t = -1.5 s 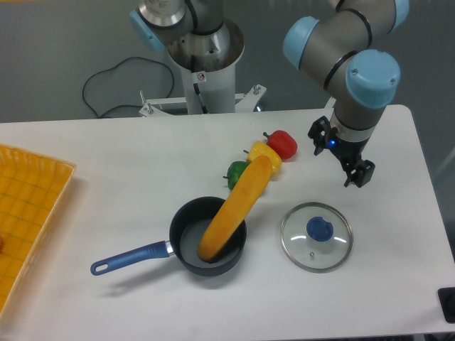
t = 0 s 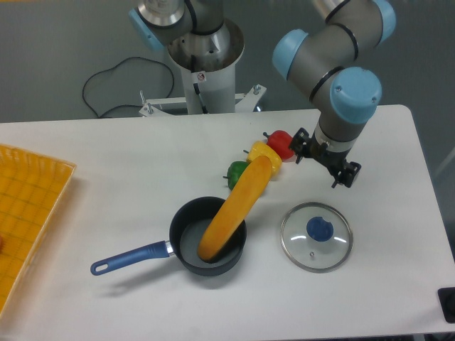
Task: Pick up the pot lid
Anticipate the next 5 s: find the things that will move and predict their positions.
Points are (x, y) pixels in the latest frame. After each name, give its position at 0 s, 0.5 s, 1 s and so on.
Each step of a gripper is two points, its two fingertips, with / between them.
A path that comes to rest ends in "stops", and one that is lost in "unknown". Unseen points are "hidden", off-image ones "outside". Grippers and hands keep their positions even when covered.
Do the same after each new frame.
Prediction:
gripper: (333, 182)/(300, 160) (342, 207)/(308, 188) (345, 218)/(311, 199) (343, 223)/(310, 204) (343, 231)/(311, 209) (340, 235)/(308, 213) (337, 237)/(306, 215) (335, 240)/(304, 217) (333, 240)/(304, 219) stops

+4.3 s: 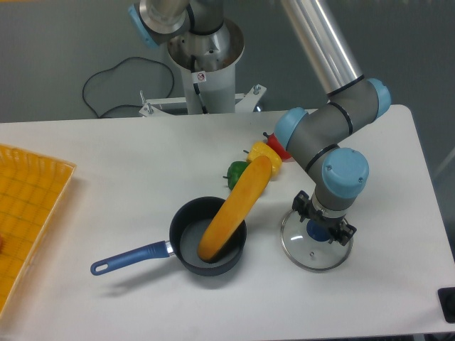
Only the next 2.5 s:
glass pot lid with blue knob: (316, 237) (316, 237) (315, 235) (314, 234) (315, 226) (316, 218)
gripper: (331, 239)/(304, 220) (330, 239)/(304, 220) (329, 237)/(305, 219) (325, 235)/(308, 222) (326, 230)/(309, 217) (325, 216)/(308, 203)

